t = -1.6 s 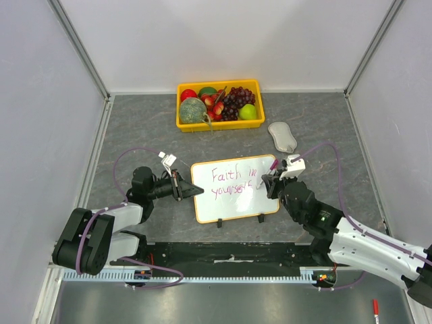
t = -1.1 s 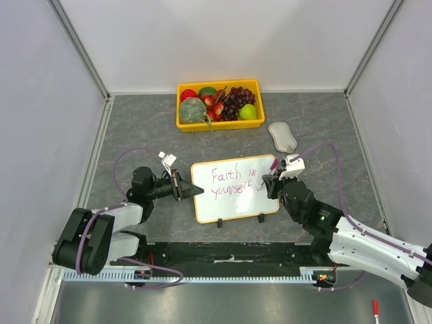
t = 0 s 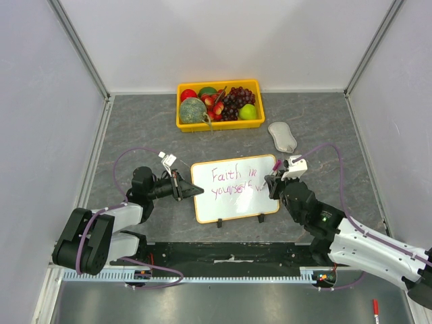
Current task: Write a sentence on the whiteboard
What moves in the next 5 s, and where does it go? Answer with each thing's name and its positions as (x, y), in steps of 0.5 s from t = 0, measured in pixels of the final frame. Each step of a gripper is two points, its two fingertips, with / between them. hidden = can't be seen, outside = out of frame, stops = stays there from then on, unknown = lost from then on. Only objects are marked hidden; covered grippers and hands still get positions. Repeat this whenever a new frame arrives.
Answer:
robot's right gripper: (268, 176)/(268, 176) (269, 173)/(269, 173) (268, 170)/(268, 170) (271, 170)/(271, 170) (271, 172)/(271, 172) (270, 174)/(270, 174) (270, 175)/(270, 175) (271, 166)/(271, 166) (269, 168)/(269, 168) (271, 170)/(271, 170) (275, 169)/(275, 169)

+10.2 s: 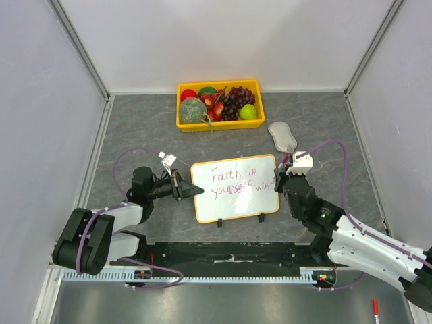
white marker with magenta cap: (280, 168) (279, 170) (281, 172) (280, 172) (282, 170) (281, 170) (277, 174) (273, 181) (271, 191) (275, 206) (278, 216)
robot's left gripper: (202, 190)/(202, 190) (202, 190)/(202, 190) (202, 190)/(202, 190) (202, 190)/(202, 190) (202, 190)/(202, 190) (197, 186)/(204, 190) (191, 180)/(201, 185) (176, 172)/(189, 175) (168, 155)/(184, 154) (164, 157)/(181, 154) (162, 156)/(179, 155)
robot's right gripper: (278, 169)/(278, 169) (277, 171)/(277, 171) (279, 174)/(279, 174) (277, 175)/(277, 175) (278, 171)/(278, 171) (276, 172)/(276, 172) (272, 175)/(272, 175) (267, 181)/(267, 181) (268, 190)/(268, 190) (273, 210)/(273, 210) (276, 218)/(277, 219)

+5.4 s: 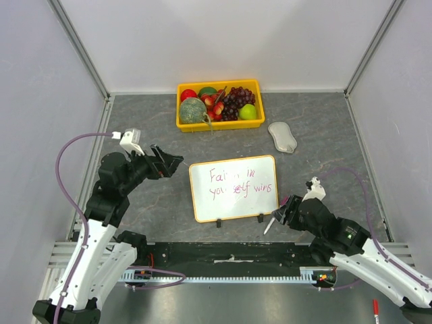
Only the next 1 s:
robot's right gripper: (273, 213)/(285, 217) (271, 201)/(291, 205) (273, 181)/(295, 183)

